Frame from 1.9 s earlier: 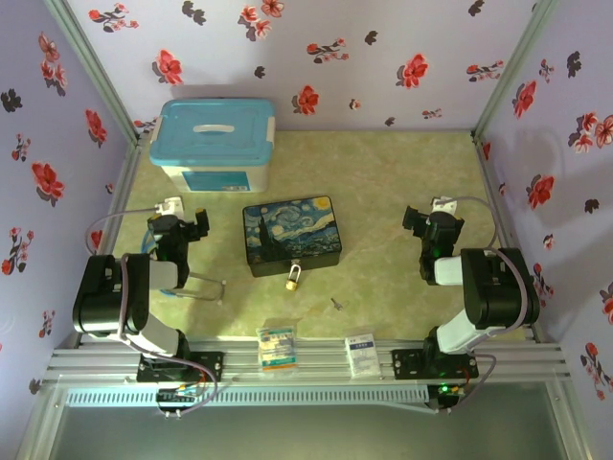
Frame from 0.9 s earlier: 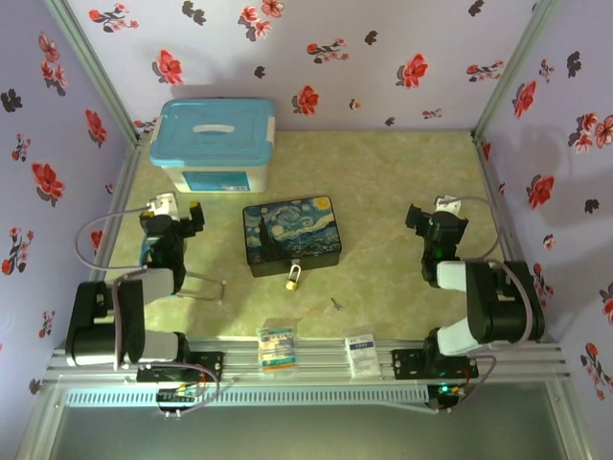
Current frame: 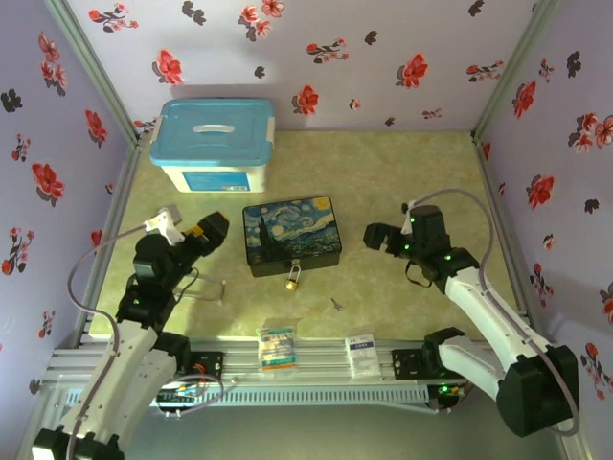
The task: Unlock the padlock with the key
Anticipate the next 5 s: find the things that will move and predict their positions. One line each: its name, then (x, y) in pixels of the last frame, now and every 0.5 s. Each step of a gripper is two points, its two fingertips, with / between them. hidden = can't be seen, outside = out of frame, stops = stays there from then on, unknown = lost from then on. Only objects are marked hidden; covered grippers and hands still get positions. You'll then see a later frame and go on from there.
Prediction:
robot's left gripper: (204, 225)/(223, 213) (250, 251)/(268, 244) (277, 278)/(301, 270) (292, 276)/(315, 269) (295, 275)/(317, 267) (296, 276)/(317, 267) (297, 276)/(318, 269) (302, 276)/(321, 269) (302, 277)/(321, 270) (302, 278)/(321, 270) (307, 278)/(321, 272)
robot's right gripper: (371, 231)/(401, 239) (339, 277)/(368, 274) (331, 294)/(348, 291) (334, 301)/(346, 299) (335, 303)/(345, 300) (335, 306)/(339, 305) (337, 308)/(337, 308) (342, 307)/(351, 305) (342, 310)/(350, 307) (344, 309)/(345, 309) (350, 302)/(350, 302)

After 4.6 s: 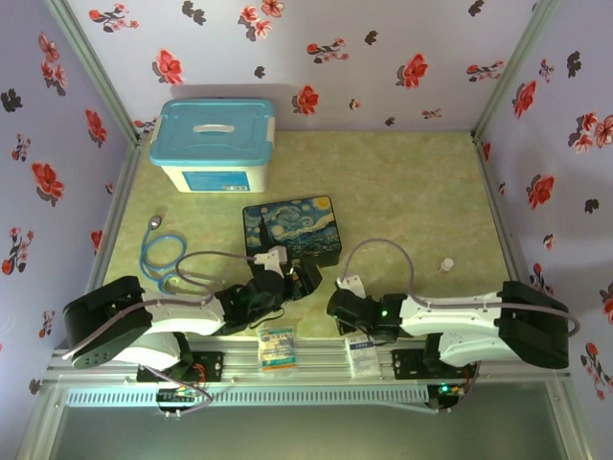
small silver key: hidden hidden hidden hidden hidden hidden hidden hidden (322, 264) (307, 261) (307, 258)
robot's left gripper: (303, 278)/(320, 270) (309, 278)/(323, 272) (327, 279)/(331, 265) (315, 275)/(312, 257) (319, 281)/(315, 261) (316, 276)/(314, 265) (316, 274)/(315, 270) (314, 272)/(314, 272) (300, 245)/(300, 245) (309, 245)/(309, 245) (312, 240)/(312, 240)
robot's right gripper: (345, 310)/(345, 310) (350, 300)/(350, 300) (334, 265)/(334, 265) (324, 263)/(324, 263) (314, 268)/(314, 268) (319, 280)/(319, 280) (322, 280)/(322, 280) (322, 282)/(328, 280) (325, 266)/(337, 266) (310, 261)/(312, 260) (309, 255)/(308, 255)

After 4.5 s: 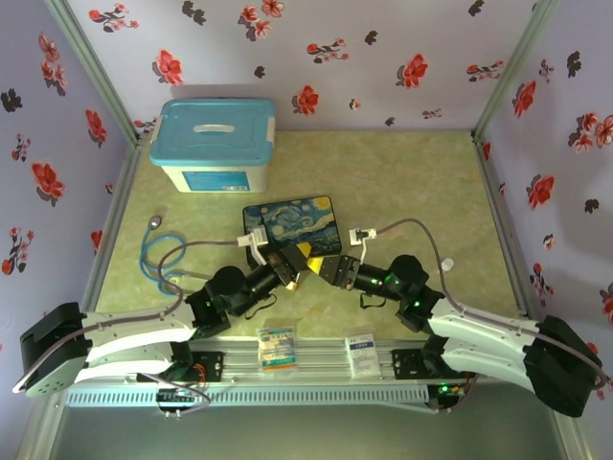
small silver key: (307, 261) (307, 258) (307, 256) (306, 255) (318, 258) (328, 264) (333, 270) (334, 271) (335, 273) (336, 276) (334, 281)
robot's left gripper: (309, 245)/(309, 245) (312, 240)/(312, 240) (312, 241)/(312, 241) (310, 242)/(310, 242) (266, 228)/(278, 221) (279, 269)/(301, 268) (280, 276)/(301, 278) (292, 277)/(303, 278) (298, 283)/(305, 284) (299, 282)/(303, 282) (302, 279)/(305, 279)
robot's right gripper: (310, 261)/(312, 260) (309, 255)/(308, 255) (310, 256)/(310, 256) (311, 256)/(311, 256) (321, 257)/(321, 257) (336, 266)/(336, 266) (338, 271)/(338, 271) (339, 274)/(339, 274) (339, 276)/(339, 276) (340, 275)/(340, 275) (340, 287)/(340, 287)

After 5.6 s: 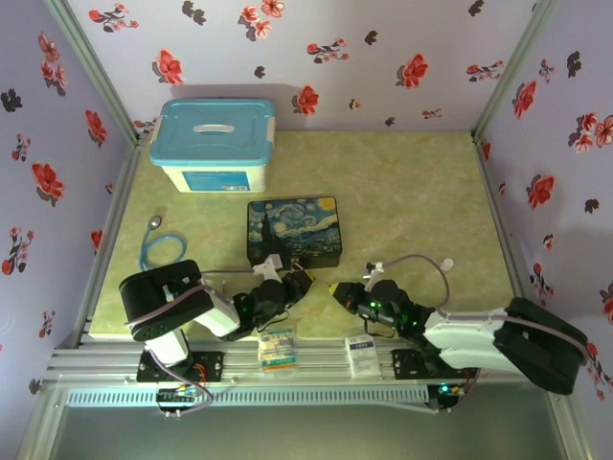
brass padlock: (304, 271) (301, 270) (298, 268) (298, 267) (299, 264) (301, 263) (305, 263) (307, 263) (308, 263) (310, 263) (318, 266)
small silver key: (329, 285) (318, 281) (312, 278) (312, 277) (313, 276) (316, 274) (317, 271) (319, 270) (321, 270) (322, 270) (330, 273)
robot's left gripper: (310, 276)/(311, 275) (305, 276)/(306, 274) (305, 272)/(306, 270) (305, 270)/(306, 268) (306, 268)/(307, 267) (310, 265)/(311, 263) (315, 268)/(316, 266) (315, 272)/(316, 271) (316, 271)/(317, 269) (319, 267)/(320, 265) (327, 268)/(327, 266)
robot's right gripper: (333, 288)/(333, 288) (322, 282)/(322, 282) (316, 281)/(316, 281) (317, 279)/(317, 279) (316, 279)/(316, 279) (319, 275)/(319, 275) (321, 273)/(321, 273) (320, 280)/(320, 280) (321, 276)/(321, 276) (324, 274)/(324, 274) (331, 271)/(343, 279)

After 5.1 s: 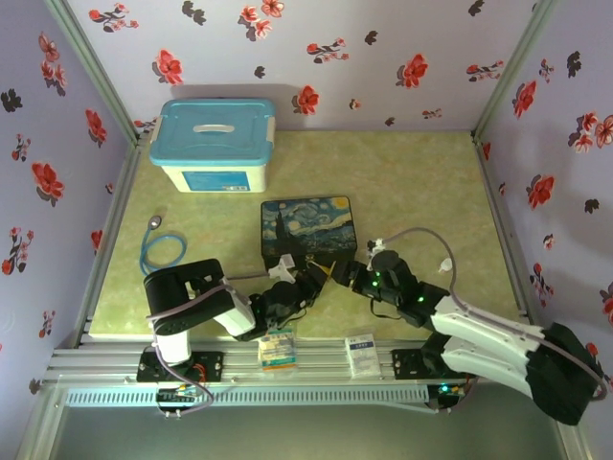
Starry Night tin box: (308, 235) (312, 236) (308, 238) (306, 238) (304, 238) (303, 238) (302, 239) (301, 240) (299, 240) (297, 241) (291, 242)
brass padlock: (320, 267) (322, 273) (314, 275) (313, 275) (311, 275) (309, 276) (306, 278) (304, 280) (297, 281) (292, 282) hidden
small silver key: (331, 274) (332, 282) hidden hidden (323, 285) (321, 287) (318, 290) (315, 293) hidden hidden hidden
robot's left gripper: (328, 272)/(329, 271) (327, 277)/(328, 276) (323, 280)/(324, 278) (320, 279)/(321, 277) (319, 281)/(320, 279) (318, 284)/(319, 282) (314, 285)/(315, 284) (311, 287)/(313, 284) (300, 293)/(305, 290) (292, 294)/(300, 291) (281, 294)/(287, 294)
robot's right gripper: (334, 268)/(347, 274) (345, 286)/(357, 282) (330, 297)/(339, 285) (324, 287)/(327, 281) (326, 288)/(327, 286) (323, 290)/(325, 289) (319, 292)/(329, 286) (334, 279)/(347, 273) (332, 265)/(345, 261) stops

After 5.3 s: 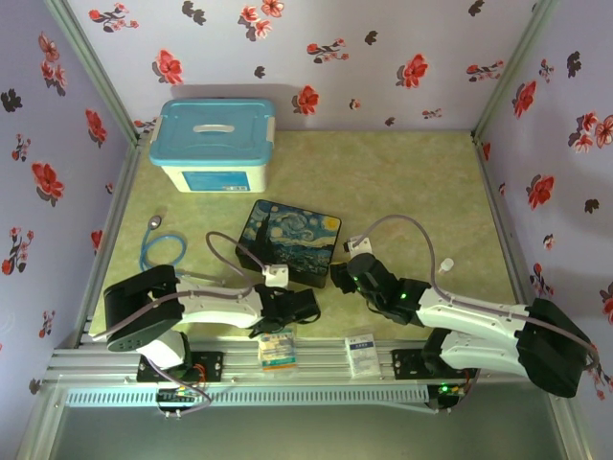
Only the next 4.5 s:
robot's left gripper: (274, 297)/(286, 297) (276, 297)/(290, 298) (267, 291)/(282, 291) (270, 291)/(286, 294) (260, 293)/(277, 295) (267, 293)/(281, 294) (267, 295)/(277, 295) (267, 296)/(280, 297) (273, 296)/(284, 297) (277, 295)/(287, 297)
robot's right gripper: (336, 264)/(349, 260) (339, 267)/(351, 264) (339, 270)/(355, 266) (322, 272)/(352, 263) (322, 274)/(352, 265) (323, 274)/(352, 265) (326, 275)/(356, 266) stops

